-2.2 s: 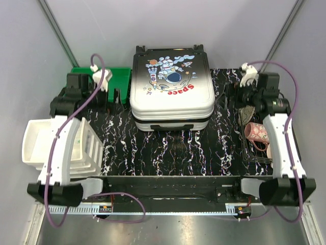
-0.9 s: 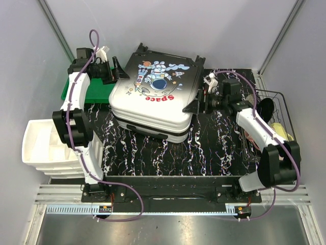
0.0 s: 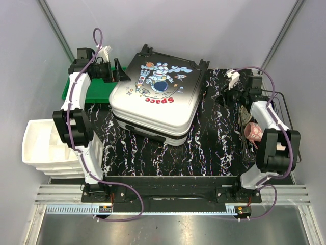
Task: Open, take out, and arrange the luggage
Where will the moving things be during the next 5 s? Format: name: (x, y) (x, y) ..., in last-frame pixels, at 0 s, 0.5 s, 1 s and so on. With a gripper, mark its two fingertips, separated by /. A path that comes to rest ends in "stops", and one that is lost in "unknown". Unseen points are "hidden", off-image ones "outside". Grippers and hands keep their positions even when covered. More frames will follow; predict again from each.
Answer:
space-print suitcase: (157, 96) (157, 96) (157, 96) (157, 96) (157, 96) (157, 96) (158, 97) (159, 103) (160, 107) (159, 107) (164, 107)
robot's left gripper: (121, 80)/(130, 79) (120, 79)/(130, 79) (121, 80)/(130, 82) (119, 81)/(130, 82) (118, 82)/(129, 83) (118, 83)/(129, 84) (118, 84)/(129, 84) (118, 93)/(129, 93) (114, 109)/(126, 108) (117, 119)/(128, 115) (121, 115)/(130, 109)
robot's right gripper: (214, 101)/(217, 98) (207, 100)/(210, 96) (206, 96)/(209, 93) (206, 91)/(211, 86) (212, 50)/(220, 55) (196, 61)/(206, 70) (195, 62)/(201, 68) (201, 69)/(206, 74) (217, 79)/(226, 88) (205, 62)/(214, 66) (193, 83)/(198, 85)

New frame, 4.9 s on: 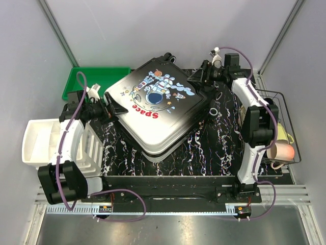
space-print suitcase: (159, 107) (177, 105) (170, 103) (168, 103) (168, 100) (169, 96) (170, 91) (171, 90) (175, 88) (167, 81) (164, 79)
robot's left gripper: (119, 118)/(128, 111) (133, 104)/(142, 100) (125, 89)/(135, 86) (118, 92)/(130, 101) (121, 122)/(130, 134) (126, 110)/(137, 117) (122, 96)/(134, 100) (130, 83)/(138, 79) (134, 77)/(142, 74) (116, 84)/(127, 83) (118, 99)/(129, 98)
robot's right gripper: (189, 81)/(194, 84) (210, 90)/(215, 92) (202, 92)/(209, 96) (201, 103)/(212, 102) (198, 139)/(203, 134) (198, 117)/(205, 114) (196, 114)/(204, 111) (210, 107)/(218, 104) (206, 112)/(214, 109) (187, 107)/(196, 107) (188, 112)/(195, 111)

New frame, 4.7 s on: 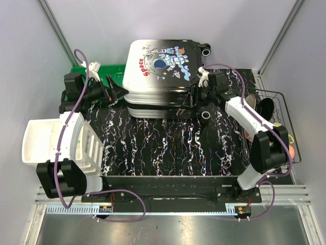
robot's left gripper: (118, 92)/(128, 91) (118, 99)/(129, 99) (118, 104)/(129, 103) (116, 103)/(127, 103) (115, 103)/(126, 102) (117, 95)/(128, 101) (133, 100)/(142, 107) (127, 97)/(138, 102) (126, 96)/(137, 100) (125, 93)/(136, 96) (122, 93)/(134, 99)
robot's right gripper: (184, 104)/(192, 103) (181, 117)/(188, 115) (180, 112)/(185, 112) (181, 112)/(186, 112) (186, 113)/(186, 113) (198, 112)/(198, 112) (207, 107)/(207, 107) (209, 98)/(209, 98) (206, 87)/(206, 87) (213, 75)/(221, 74) (209, 88)/(217, 82)

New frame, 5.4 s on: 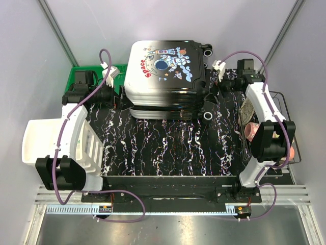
space-print suitcase: (166, 80) (165, 82) (167, 90) (170, 96) (170, 96) (170, 96) (170, 96) (170, 96) (170, 96) (169, 96) (168, 98)
robot's left gripper: (122, 99)/(134, 104) (122, 100)/(134, 106) (122, 101)/(133, 103) (122, 101)/(133, 104) (128, 97)/(139, 106) (144, 103)/(151, 119) (153, 109)/(156, 127) (180, 119)/(175, 139) (202, 123)/(195, 141) (200, 129)/(196, 137) (189, 136)/(184, 144)
robot's right gripper: (204, 100)/(211, 88) (202, 104)/(205, 95) (195, 127)/(199, 117) (185, 139)/(190, 128) (208, 126)/(219, 116) (204, 128)/(210, 122) (198, 126)/(202, 121) (202, 122)/(202, 122) (203, 121)/(203, 121) (205, 119)/(205, 119) (208, 119)/(208, 119)

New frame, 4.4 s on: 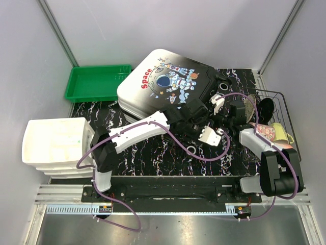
space-print suitcase: (170, 96) (168, 98) (167, 100) (166, 101) (165, 101) (165, 102) (165, 102) (166, 102) (172, 104) (179, 106) (175, 106)
robot's left gripper: (201, 127)/(196, 139) (193, 133)/(188, 142) (177, 140)/(171, 149) (166, 142)/(160, 151) (163, 144)/(156, 152) (160, 144)/(153, 152) (153, 130)/(148, 150) (112, 92)/(128, 94) (125, 102)/(136, 97) (139, 87)/(152, 88) (116, 78)/(130, 81)
robot's right gripper: (204, 120)/(204, 120) (207, 120)/(207, 120) (216, 116)/(216, 116) (222, 113)/(222, 113) (219, 107)/(219, 107) (212, 101)/(212, 101) (216, 92)/(222, 87) (210, 80)/(217, 78) (206, 101)/(209, 101) (217, 117)/(221, 117) (196, 131)/(200, 130)

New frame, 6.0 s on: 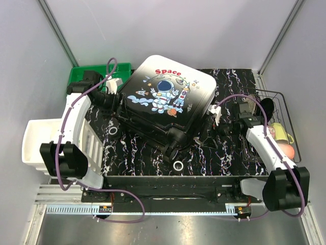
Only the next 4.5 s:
space-print suitcase: (165, 107) (166, 105) (167, 103) (170, 99) (170, 99) (170, 99) (169, 99) (165, 102) (165, 105) (165, 105)
robot's left gripper: (118, 117)/(128, 118) (119, 112)/(129, 114) (119, 109)/(129, 110) (119, 102)/(129, 102) (134, 114)/(145, 125) (156, 133)/(165, 146) (158, 138)/(163, 144) (138, 139)/(141, 148) (133, 138)/(135, 149) (111, 111)/(125, 114)
robot's right gripper: (202, 145)/(206, 135) (195, 143)/(198, 137) (195, 141)/(195, 141) (206, 124)/(206, 124) (207, 120)/(207, 120) (207, 120)/(207, 120) (208, 119)/(208, 119) (221, 117)/(221, 117) (220, 111)/(220, 111) (218, 108)/(218, 108)

